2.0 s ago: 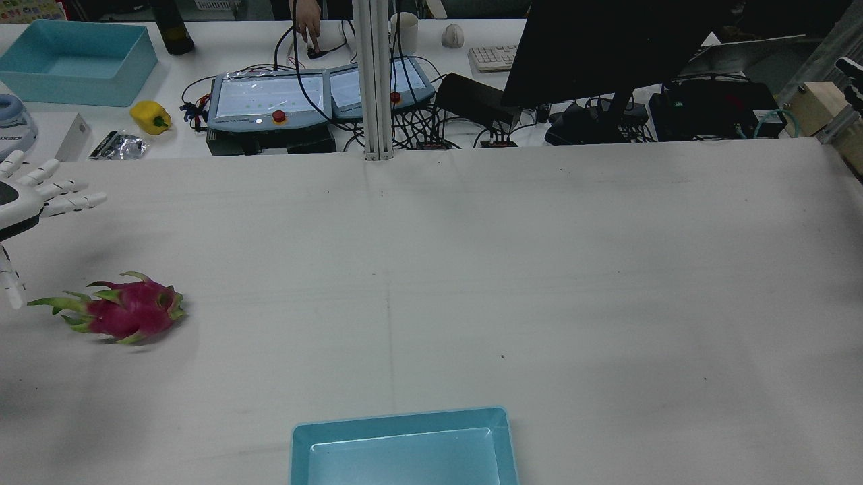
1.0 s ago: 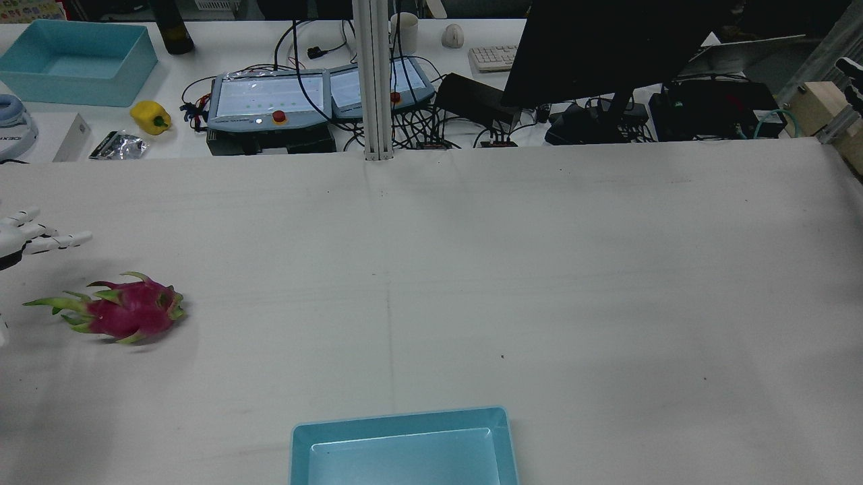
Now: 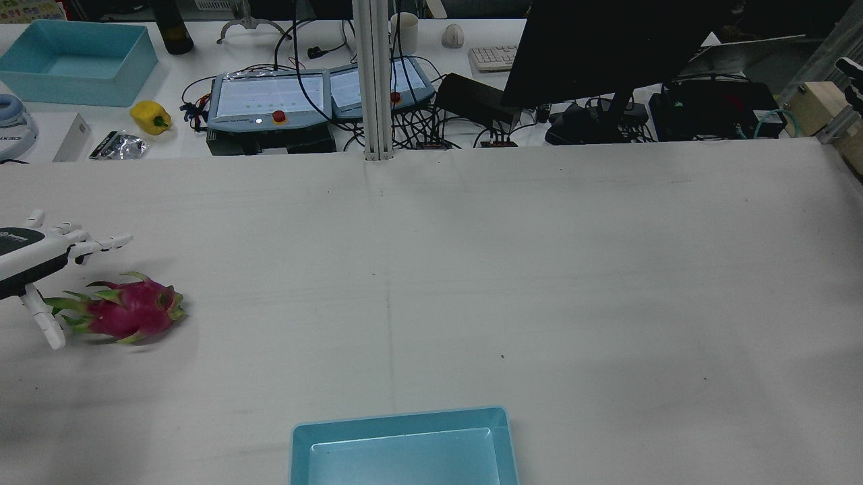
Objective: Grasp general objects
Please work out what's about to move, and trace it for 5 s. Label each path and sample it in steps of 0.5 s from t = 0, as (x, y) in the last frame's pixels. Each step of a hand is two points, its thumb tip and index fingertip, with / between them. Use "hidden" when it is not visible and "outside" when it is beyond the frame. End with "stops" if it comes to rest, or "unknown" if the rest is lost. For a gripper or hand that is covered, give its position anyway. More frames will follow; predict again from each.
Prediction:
pink dragon fruit: (125, 310) (125, 310) (125, 310) (125, 310) (125, 310) (124, 335) stops
deep teal plastic bin: (77, 62) (77, 62) (77, 62) (77, 62) (77, 62) (77, 62) (76, 63) (69, 66) (59, 70) (47, 75) (45, 75)
white five-fingered robot hand: (59, 345)/(131, 237) (55, 352)/(127, 244) (73, 361)/(138, 255) (80, 365)/(144, 259) (84, 369)/(152, 260) (101, 369)/(176, 259) (113, 363)/(189, 254) (108, 372)/(181, 264) (106, 377)/(178, 269) (108, 378)/(177, 272) (112, 378)/(167, 294)

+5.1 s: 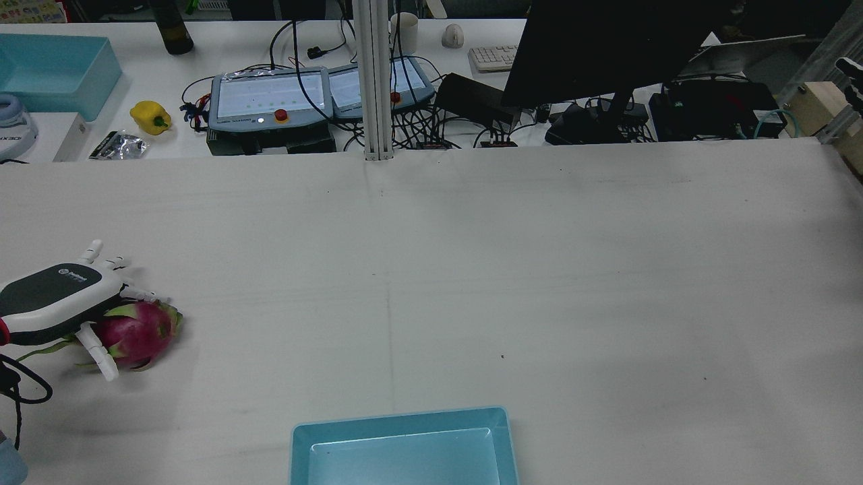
pink dragon fruit: (125, 334) (117, 339) (120, 338) (128, 334) (138, 330) (154, 335) (163, 364) (172, 379) (198, 399) (235, 408) (318, 431)
white five-fingered robot hand: (113, 377)/(164, 299) (109, 380)/(140, 313) (116, 374)/(138, 311) (123, 370)/(143, 307) (125, 369)/(151, 304) (132, 376)/(171, 304) (129, 398)/(185, 329) (121, 422)/(199, 339) (135, 451)/(230, 355) (177, 461)/(266, 365) (261, 478)/(344, 387)
human hand: outside outside outside outside outside (260, 18)/(251, 20) outside (264, 9)/(255, 18) (253, 34)/(242, 52) stops

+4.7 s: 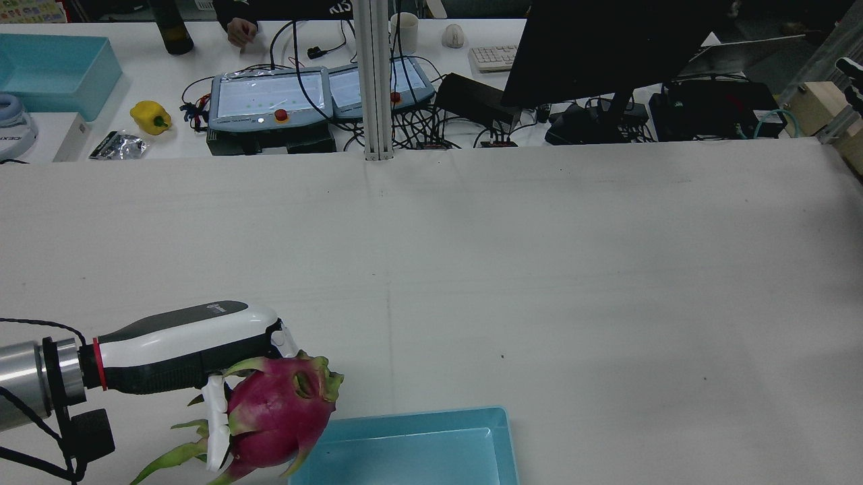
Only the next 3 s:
pink dragon fruit: (272, 414) (348, 442) (360, 464) (377, 481) (408, 475) stops
white five-fingered robot hand: (214, 467)/(301, 369) (293, 484)/(374, 399) (298, 484)/(401, 444) (303, 484)/(432, 465) (281, 464)/(434, 364) (146, 327)/(259, 178) (0, 121)/(49, 13)
human hand: (255, 31)/(244, 47) (255, 31)/(244, 47) (255, 31)/(244, 47) (255, 31)/(244, 47) (255, 31)/(244, 47) (262, 27)/(253, 42) (291, 9)/(289, 22)

